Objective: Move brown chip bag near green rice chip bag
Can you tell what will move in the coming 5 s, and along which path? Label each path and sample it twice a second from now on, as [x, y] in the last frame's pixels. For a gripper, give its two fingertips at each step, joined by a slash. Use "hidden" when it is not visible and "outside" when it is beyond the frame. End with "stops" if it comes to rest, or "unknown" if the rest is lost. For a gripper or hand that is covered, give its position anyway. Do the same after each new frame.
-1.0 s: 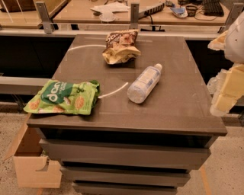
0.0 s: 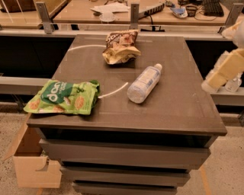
robot gripper with yellow fingers: [206, 88]/[208, 79] [191, 73]/[192, 66] [175, 58]/[176, 54] [161, 47]/[162, 44] [150, 43]/[152, 41] [136, 40]/[139, 40] [116, 41]/[119, 43] [110, 42]/[114, 47] [111, 45]/[115, 50] stops

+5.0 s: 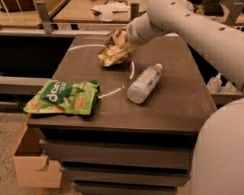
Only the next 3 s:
brown chip bag: [116, 47] [107, 51] [103, 61] [102, 73] [102, 77] stops
robot gripper with yellow fingers: [112, 46]/[115, 49] [107, 49]/[109, 52] [107, 59]/[109, 61] [110, 72]/[112, 73] [109, 82]/[114, 77] [110, 66]/[118, 60] [120, 37]/[130, 34]

